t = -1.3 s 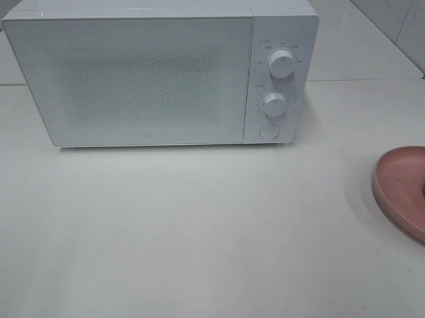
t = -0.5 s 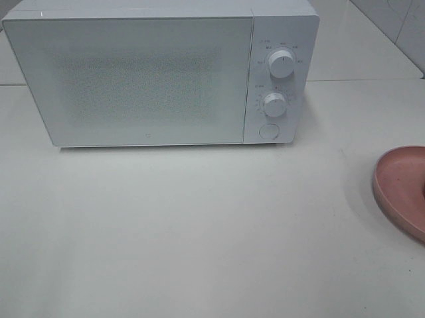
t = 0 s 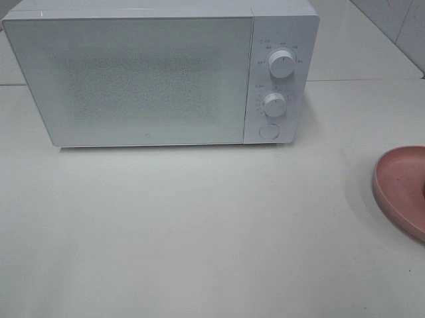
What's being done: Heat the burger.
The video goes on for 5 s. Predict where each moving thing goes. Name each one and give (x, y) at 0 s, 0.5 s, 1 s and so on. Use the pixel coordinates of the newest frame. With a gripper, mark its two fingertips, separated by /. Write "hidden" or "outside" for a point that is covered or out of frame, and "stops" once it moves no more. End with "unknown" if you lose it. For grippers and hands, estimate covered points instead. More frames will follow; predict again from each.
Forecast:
black robot gripper: outside outside outside outside outside (377, 63)/(384, 60) (352, 90)/(359, 89) (315, 123)/(321, 123) (285, 133)/(291, 133) (280, 128)/(285, 128) (285, 131)/(290, 133)

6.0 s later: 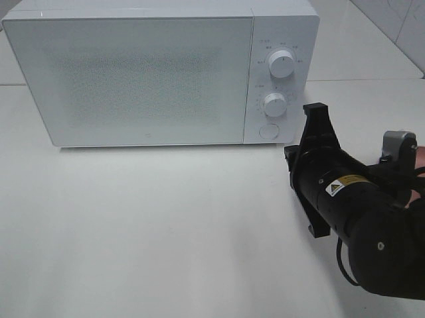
white microwave door: (135, 80) (135, 80) (135, 80) (135, 80) (135, 80) (135, 80) (135, 80) (135, 80) (135, 80) (135, 80) (123, 111)
black robot gripper: (288, 150)/(289, 155) (273, 151)/(274, 156) (272, 142)/(272, 148) (269, 139)/(270, 144) (267, 136)/(267, 141) (267, 133)/(268, 139) (268, 131)/(269, 136) (267, 129)/(268, 134) stops

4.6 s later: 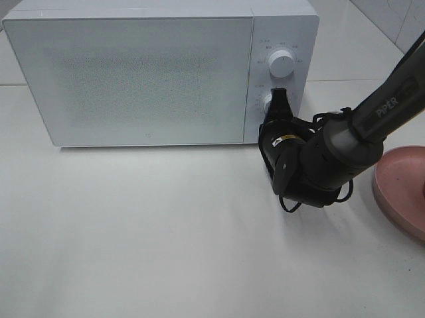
white microwave door: (135, 80) (120, 119) (81, 142) (64, 153) (57, 158) stops
black robot gripper: (266, 129)/(267, 134) (266, 128)/(266, 133) (266, 128)/(266, 133) (265, 128)/(266, 133) (265, 130)/(266, 135) (266, 134)/(268, 138) (266, 140)/(269, 143) (263, 159)/(270, 161) (282, 181)/(298, 181) (345, 189)/(379, 185) (360, 194)/(412, 184)

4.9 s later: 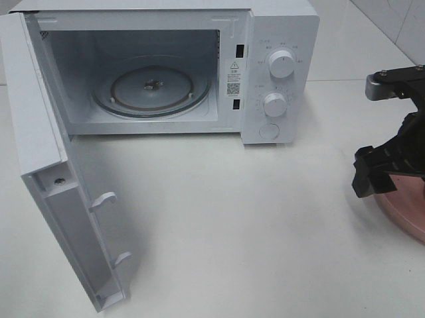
pink plate: (410, 192) (410, 192) (410, 192) (410, 192) (411, 193) (413, 193) (419, 190) (421, 185) (423, 181) stops
black robot gripper: (361, 193)/(412, 184) (358, 196)/(415, 183) (354, 201)/(415, 186) (351, 214)/(407, 197) (356, 215)/(399, 200) (377, 209)/(389, 201) (391, 205)/(399, 199) (398, 202)/(404, 196) (402, 201)/(408, 195) (405, 203)/(411, 197) (407, 208)/(413, 202)

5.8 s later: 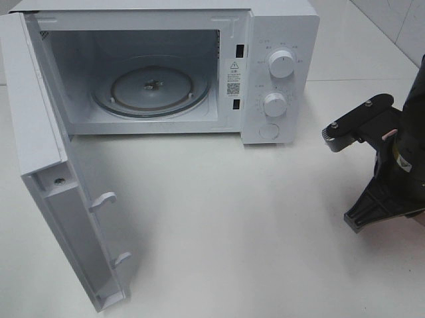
pink plate: (424, 185) (412, 185) (401, 185) (381, 188) (357, 187) (336, 177) (315, 167) (275, 166) (248, 169) (205, 174) (205, 165)
burger: hidden hidden hidden hidden (373, 148) (347, 138) (322, 128) (274, 129) (246, 131) (197, 134) (194, 128)
black robot gripper: (408, 215)/(414, 209) (393, 220)/(398, 212) (377, 225)/(381, 216) (362, 231)/(366, 221) (345, 233)/(349, 222) (331, 226)/(334, 215) (317, 219)/(319, 208) (286, 219)/(288, 207) (268, 221)/(270, 209) (239, 224)/(239, 212) (242, 211)/(242, 199)

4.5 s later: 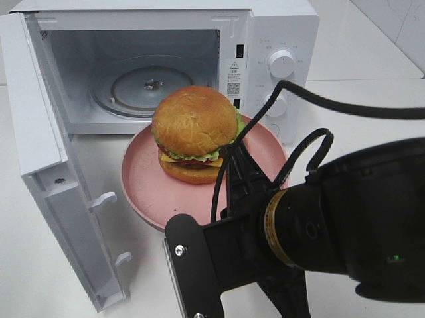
pink plate: (205, 174) (205, 165) (210, 165) (215, 166) (211, 161) (203, 155) (185, 145) (170, 133) (157, 121) (148, 115) (141, 112)
burger: (197, 134) (194, 128) (199, 129) (205, 130) (204, 126) (197, 119) (179, 109) (164, 99) (152, 90) (143, 86) (137, 83)
black robot gripper: (239, 224)/(239, 212) (242, 211)/(242, 199) (249, 207)/(249, 196) (256, 203)/(256, 192) (254, 198)/(254, 187) (246, 190)/(246, 179) (225, 177)/(225, 166) (207, 162)/(207, 152) (190, 149)/(190, 139) (178, 140)/(178, 131) (169, 136)/(169, 127)

